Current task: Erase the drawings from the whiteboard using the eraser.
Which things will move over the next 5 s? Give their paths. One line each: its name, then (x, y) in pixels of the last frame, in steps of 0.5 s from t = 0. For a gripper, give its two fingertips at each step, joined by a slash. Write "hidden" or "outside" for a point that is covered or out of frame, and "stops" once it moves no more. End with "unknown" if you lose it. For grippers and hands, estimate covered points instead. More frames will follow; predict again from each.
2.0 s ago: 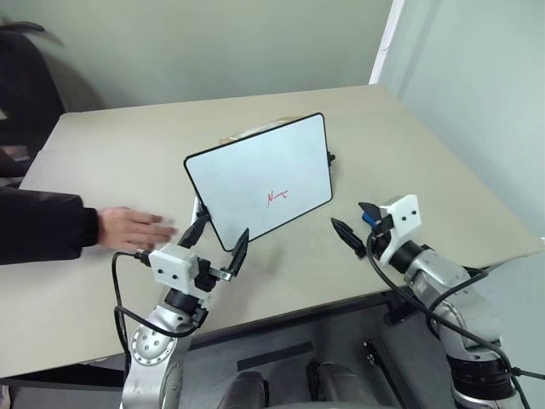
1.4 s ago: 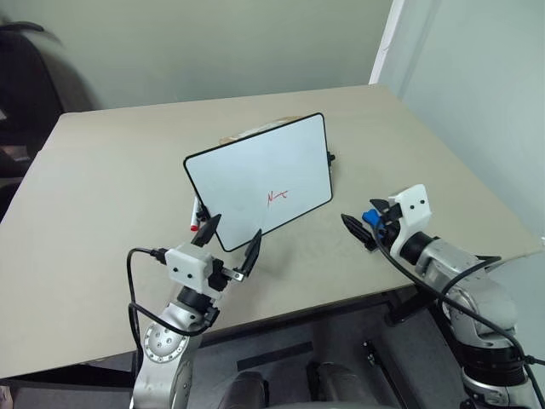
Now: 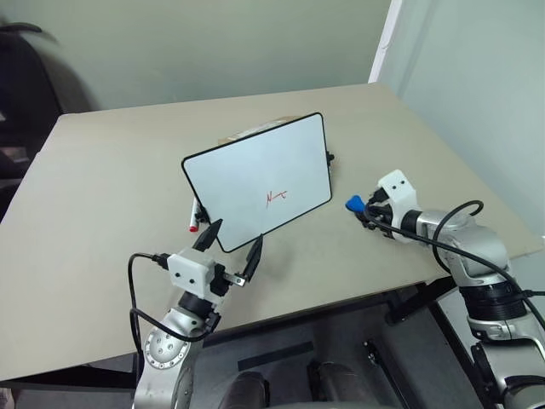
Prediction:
blue eraser: (359, 206) (316, 198) (287, 195) (286, 203) (287, 207) (290, 213) (285, 198) (281, 183) (284, 199) (265, 170) (271, 197)
white marker with red cap: (195, 214) (195, 214) (191, 214) (189, 213) (188, 214) (186, 214) stops
left gripper: (222, 219)/(261, 233) (220, 220)/(260, 234) (214, 220)/(255, 233) (209, 220)/(251, 233) stops
right gripper: (355, 212)/(365, 203) (313, 204)/(322, 194) (284, 201)/(292, 191) (282, 208)/(290, 198) (283, 211)/(291, 201) (285, 217)/(293, 207) (281, 203)/(289, 192) (277, 188)/(284, 178) (279, 204)/(287, 193) (261, 176)/(268, 165) (267, 202)/(274, 192)

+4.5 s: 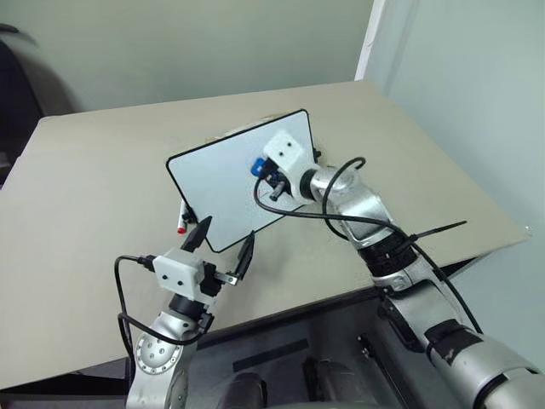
blue eraser: (265, 170) (271, 197) (272, 198) (275, 204) (276, 199) (263, 189) (271, 207) (263, 200) (254, 205) (277, 199) (272, 204)
right gripper: (261, 176)/(268, 165) (267, 202)/(274, 192) (268, 203)/(276, 193) (270, 209)/(278, 199) (272, 204)/(279, 194) (260, 194)/(267, 184) (267, 212)/(275, 202) (259, 205)/(266, 195) (250, 209)/(258, 199) (272, 203)/(280, 193) (268, 208)/(275, 198)

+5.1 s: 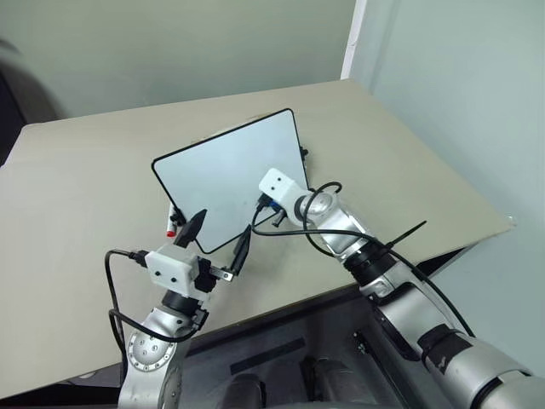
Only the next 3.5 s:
blue eraser: (271, 204) (245, 210) (259, 206) (279, 201) (269, 203) (276, 198) (326, 195) (353, 207)
right gripper: (267, 209)/(274, 199) (242, 215)/(250, 204) (255, 211)/(263, 201) (275, 206)/(283, 196) (264, 208)/(272, 198) (272, 203)/(280, 193) (322, 200)/(329, 188) (351, 212)/(356, 198)

